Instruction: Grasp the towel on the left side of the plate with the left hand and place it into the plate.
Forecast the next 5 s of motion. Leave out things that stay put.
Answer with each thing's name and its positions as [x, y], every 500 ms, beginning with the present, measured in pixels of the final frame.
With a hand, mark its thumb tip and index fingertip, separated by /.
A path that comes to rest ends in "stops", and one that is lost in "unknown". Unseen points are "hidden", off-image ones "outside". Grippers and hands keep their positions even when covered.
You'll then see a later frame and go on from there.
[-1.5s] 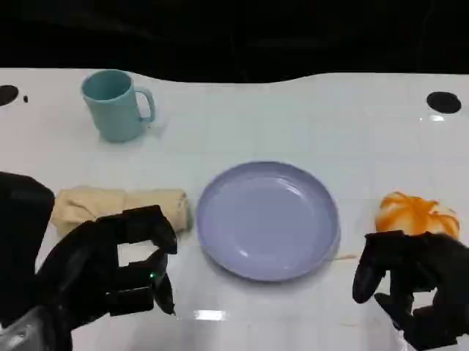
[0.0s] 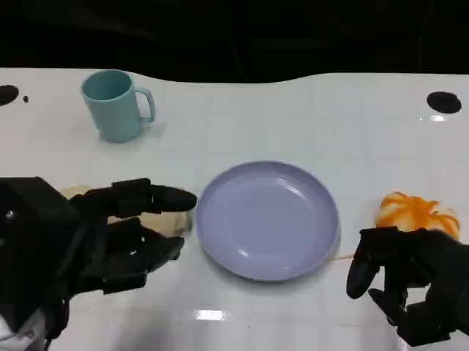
rolled beige towel: [119, 212] [119, 212] [119, 212] [119, 210] [122, 211] [125, 214] [126, 173] [174, 153] [241, 172] [252, 230] [262, 205]
left robot hand: [182, 241]/[195, 199] [164, 225]/[178, 148] [139, 227]/[160, 159] [123, 228]/[144, 186] [128, 229]/[147, 195] [132, 230]/[147, 197] [132, 195]/[146, 158] [182, 180]/[198, 137] [250, 199]/[268, 156] [258, 238]/[290, 178] [249, 216]/[287, 159]
right robot hand: [369, 290]/[353, 296] [369, 288]/[353, 294] [367, 288]/[352, 294] [370, 293]/[354, 299] [371, 296]/[355, 303] [372, 296]/[355, 303] [370, 295]/[354, 301] [369, 294]/[353, 300] [366, 296]/[350, 303] stops

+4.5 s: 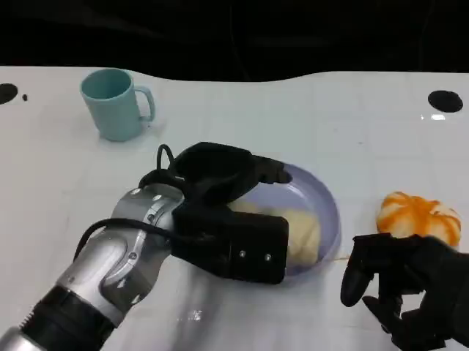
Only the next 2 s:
rolled beige towel: [252, 230] [262, 205] [262, 207] [262, 210] [262, 212]
left robot hand: [258, 238]/[290, 178] [249, 216]/[287, 159] [220, 225]/[249, 186] [191, 234]/[211, 213] [162, 243]/[173, 241]
right robot hand: [363, 298]/[347, 304] [363, 298]/[347, 304] [366, 295]/[350, 301] [368, 292]/[352, 298] [370, 290]/[354, 295]

